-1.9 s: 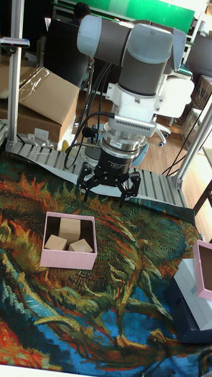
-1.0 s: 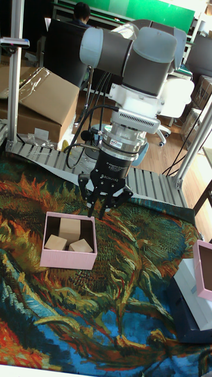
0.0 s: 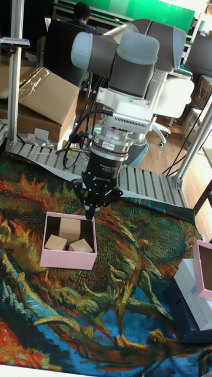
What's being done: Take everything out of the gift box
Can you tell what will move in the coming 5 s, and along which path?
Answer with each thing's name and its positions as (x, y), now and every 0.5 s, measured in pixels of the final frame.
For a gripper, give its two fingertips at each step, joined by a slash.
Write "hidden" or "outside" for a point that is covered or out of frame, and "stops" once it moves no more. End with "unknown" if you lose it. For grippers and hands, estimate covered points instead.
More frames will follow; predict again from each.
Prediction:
black two-finger gripper: (88, 219)/(90, 219) (86, 220)/(88, 220) (83, 221)/(92, 221) (80, 222)/(95, 221) (75, 220)/(92, 221) (67, 217)/(92, 219) (65, 218)/(91, 219) (64, 220)/(90, 220) (61, 222)/(88, 222) (60, 226)/(87, 226) (59, 228)/(86, 228)

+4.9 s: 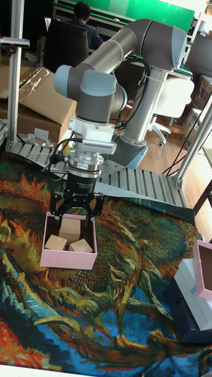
large wooden block: (70, 232) (70, 232) (70, 232) (70, 232) (66, 230) (64, 229) (65, 230) (65, 231) (65, 229) (65, 228) (70, 223)
black two-finger gripper: (59, 228)/(86, 228) (59, 229)/(86, 229) (58, 229)/(83, 229) (60, 230)/(85, 229) (54, 232)/(80, 233) (51, 233)/(77, 233) (51, 234)/(77, 233) (52, 233)/(77, 233) (53, 233)/(77, 232) (53, 232)/(77, 230) (58, 227)/(81, 226)

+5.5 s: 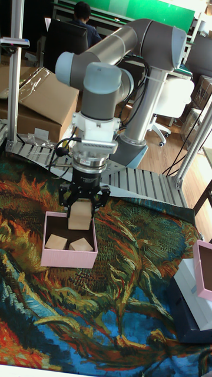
large wooden block: (80, 215) (91, 215) (102, 215) (106, 219) (110, 224) (112, 230) (111, 236) (110, 239) (110, 241) (111, 243) (110, 245)
black two-finger gripper: (69, 218)/(92, 218) (80, 217)/(103, 218) (91, 216)/(114, 218) (94, 220)/(117, 222) (99, 226)/(122, 227) (101, 231)/(124, 233) (100, 237)/(122, 239) (99, 241)/(121, 243) (100, 243)/(122, 244) (100, 244)/(123, 245) (99, 244)/(125, 244)

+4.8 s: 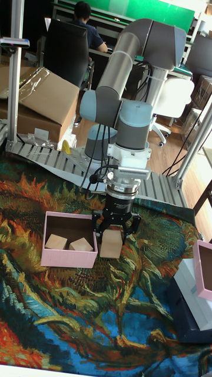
black two-finger gripper: (101, 245)/(123, 245) (96, 242)/(128, 242) (96, 236)/(125, 235) (93, 230)/(119, 229) (81, 226)/(105, 224) (67, 224)/(89, 219) (64, 230)/(84, 221) (61, 237)/(77, 225) (56, 245)/(72, 231) (51, 253)/(66, 237) (49, 248)/(64, 233)

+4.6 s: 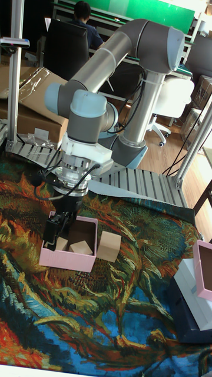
small wooden block: (57, 246) (56, 246) (56, 246) (56, 246) (56, 246) (56, 246) (56, 246) (56, 246) (59, 245) (62, 243) (66, 236)
black two-finger gripper: (51, 253)/(66, 237) (49, 247)/(64, 232) (48, 241)/(62, 226) (48, 238)/(61, 225) (49, 238)/(61, 226) (50, 240)/(62, 229) (50, 246)/(62, 233) (49, 253)/(62, 239) (52, 252)/(64, 238) (56, 250)/(68, 237) (60, 244)/(72, 232)

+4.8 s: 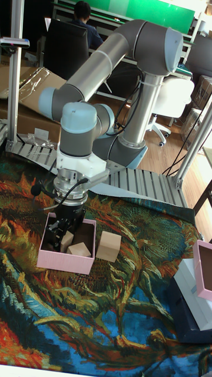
small wooden block: (64, 242) (70, 229) (75, 216) (80, 204) (83, 199) (83, 199) (80, 202) (78, 204) (79, 202) (79, 200) (81, 201)
black two-finger gripper: (58, 249)/(70, 236) (63, 236)/(76, 225) (67, 224)/(82, 215) (72, 212)/(87, 206) (74, 207)/(91, 203) (74, 207)/(91, 203) (71, 210)/(89, 208) (69, 211)/(88, 211) (69, 209)/(88, 208) (70, 206)/(88, 206) (71, 208)/(89, 207)

